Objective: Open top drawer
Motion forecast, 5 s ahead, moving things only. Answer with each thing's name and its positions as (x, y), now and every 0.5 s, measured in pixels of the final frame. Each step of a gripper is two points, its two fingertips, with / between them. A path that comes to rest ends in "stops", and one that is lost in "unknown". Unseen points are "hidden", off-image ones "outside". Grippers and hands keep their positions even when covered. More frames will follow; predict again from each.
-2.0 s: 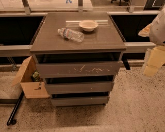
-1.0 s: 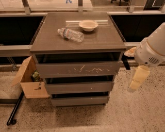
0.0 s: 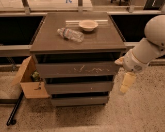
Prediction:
robot gripper with yellow fingers: (115, 62)/(121, 94) (105, 63)/(113, 91) (98, 61)/(106, 87) (98, 60)/(106, 87) (97, 60)/(105, 86) (95, 60)/(103, 85) (93, 61)/(101, 84) (92, 61)/(98, 81) (92, 61)/(95, 76) (92, 62)/(94, 74) (92, 64)/(94, 73)

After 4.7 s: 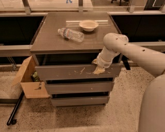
grey scratched drawer: (79, 67) (79, 67) (79, 68) (79, 69) (79, 69) (79, 69) (79, 69) (79, 69) (79, 69) (79, 72) (79, 74)
robot gripper with yellow fingers: (92, 63)/(94, 73) (92, 64)/(94, 72) (93, 67)/(94, 73) (93, 69)/(95, 73) (93, 69)/(95, 74) (92, 62)/(100, 81) (93, 61)/(102, 84) (93, 64)/(103, 87) (95, 68)/(104, 91) (97, 72)/(103, 88) (98, 76)/(102, 86)

